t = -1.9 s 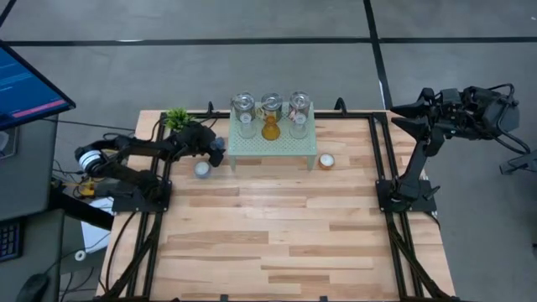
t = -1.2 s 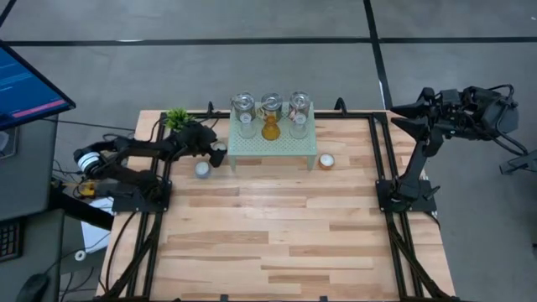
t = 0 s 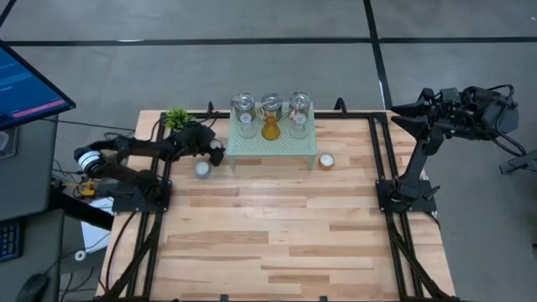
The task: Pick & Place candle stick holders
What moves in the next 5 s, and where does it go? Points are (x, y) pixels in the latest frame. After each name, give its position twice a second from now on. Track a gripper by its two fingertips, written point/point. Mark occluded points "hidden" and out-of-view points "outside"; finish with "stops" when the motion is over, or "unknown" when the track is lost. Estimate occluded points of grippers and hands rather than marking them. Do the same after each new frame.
blue candle holder: (216, 146) (209, 143) (208, 146) (222, 148) (237, 151) (261, 216) stops
robot's left gripper: (217, 140)/(225, 149) (210, 137)/(219, 145) (210, 139)/(218, 145) (217, 129)/(223, 137) (240, 139)/(247, 149) (257, 139)/(265, 149) (234, 171)/(238, 182) (218, 204)/(220, 216) (206, 214)/(207, 226) stops
robot's right gripper: (392, 117)/(392, 109) (392, 117)/(392, 109) (392, 117)/(392, 109) (392, 118)/(391, 109) (392, 118)/(391, 109) (392, 123)/(390, 115) (368, 172)/(369, 162) (312, 215)/(317, 200) (258, 233)/(258, 217) (255, 225)/(257, 210) (256, 222)/(258, 201)

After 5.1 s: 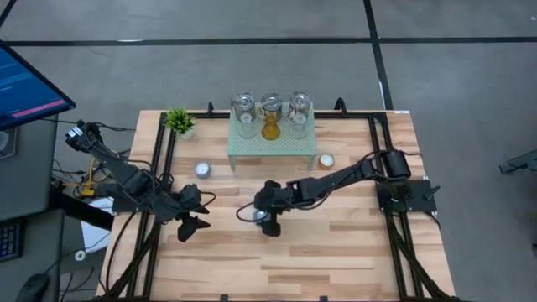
robot's left gripper: (208, 214)/(209, 226) (208, 213)/(209, 225) (208, 213)/(209, 225) (209, 211)/(210, 223) (225, 204)/(228, 215) (245, 207)/(246, 215) (251, 215)/(252, 220) (253, 218)/(253, 220) (252, 219)/(252, 225) stops
robot's right gripper: (257, 223)/(259, 203) (256, 230)/(258, 211) (257, 225)/(260, 211) (258, 221)/(260, 209) (283, 227)/(285, 213) (276, 226)/(278, 212) (269, 228)/(272, 215) (261, 224)/(263, 213) (275, 233)/(277, 218) (265, 229)/(267, 213) (259, 228)/(260, 213)

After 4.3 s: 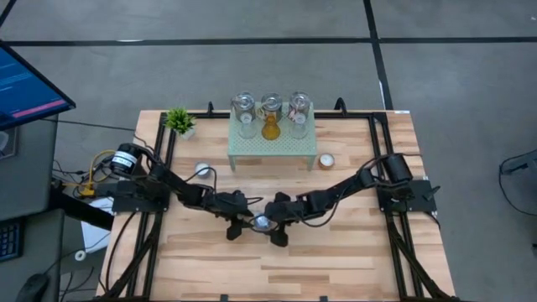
robot's left gripper: (253, 217)/(252, 227) (253, 218)/(253, 227) (255, 220)/(254, 227) (254, 221)/(254, 228) (254, 221)/(254, 228) (253, 221)/(253, 228) (243, 223)/(243, 224) (201, 177)/(201, 177) (194, 175)/(194, 175) (197, 185)/(197, 185) (201, 189)/(201, 189)
robot's right gripper: (266, 233)/(269, 215) (261, 229)/(263, 214) (257, 227)/(258, 215) (260, 228)/(261, 217) (268, 230)/(268, 215) (273, 229)/(272, 213) (270, 211)/(272, 195) (260, 219)/(263, 205) (262, 217)/(264, 206) (264, 217)/(264, 212) (265, 217)/(265, 217)

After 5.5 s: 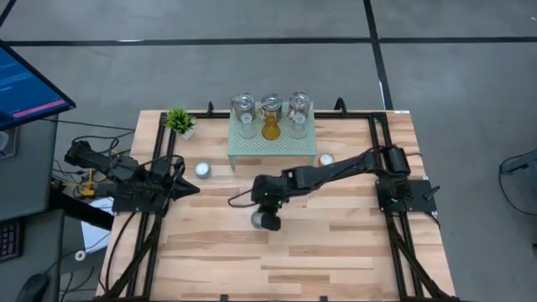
blue candle holder: (259, 220) (266, 182) (271, 150) (269, 148) stops
robot's left gripper: (202, 191)/(202, 191) (209, 200)/(209, 200) (210, 198)/(210, 198) (212, 197)/(212, 197) (212, 196)/(212, 197) (212, 196)/(212, 197) (211, 191)/(210, 191) (215, 196)/(215, 196) (208, 196)/(208, 196) (199, 194)/(199, 194) (200, 194)/(199, 194)
robot's right gripper: (259, 211)/(259, 211) (273, 153)/(273, 153) (278, 146)/(278, 146) (278, 143)/(278, 143) (276, 140)/(278, 139) (272, 135)/(276, 132) (265, 153)/(268, 149) (264, 170)/(266, 166) (327, 158)/(332, 154) (335, 147)/(344, 143) (329, 156)/(336, 152)

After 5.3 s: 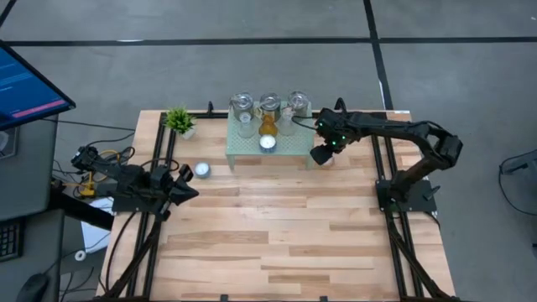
orange candle holder: (326, 161) (326, 161) (326, 161) (326, 161) (327, 161) (329, 158) (330, 147) hidden hidden hidden hidden
robot's right gripper: (322, 156)/(328, 153) (331, 152)/(336, 149) (338, 152)/(345, 147) (331, 155)/(336, 151) (330, 157)/(333, 155) (331, 157)/(331, 156) (339, 143)/(339, 143) (319, 131)/(319, 131) (304, 135)/(304, 135) stops

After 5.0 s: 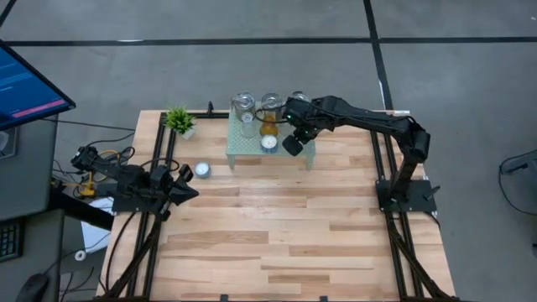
robot's left gripper: (199, 194)/(199, 194) (199, 194)/(199, 194) (200, 192)/(200, 193) (202, 181)/(202, 181) (197, 178)/(197, 179) (200, 162)/(200, 162) (214, 154)/(216, 156) (211, 152)/(217, 154) (210, 156)/(216, 158) (205, 157)/(211, 160) (198, 156)/(205, 159)
robot's right gripper: (301, 136)/(301, 136) (301, 138)/(303, 136) (303, 132)/(305, 129) (341, 139)/(343, 136) (331, 191)/(333, 188) (329, 201)/(331, 198) (325, 194)/(327, 191) (332, 191)/(334, 188) (354, 168)/(355, 165) (348, 168)/(348, 166) (342, 171)/(342, 171)

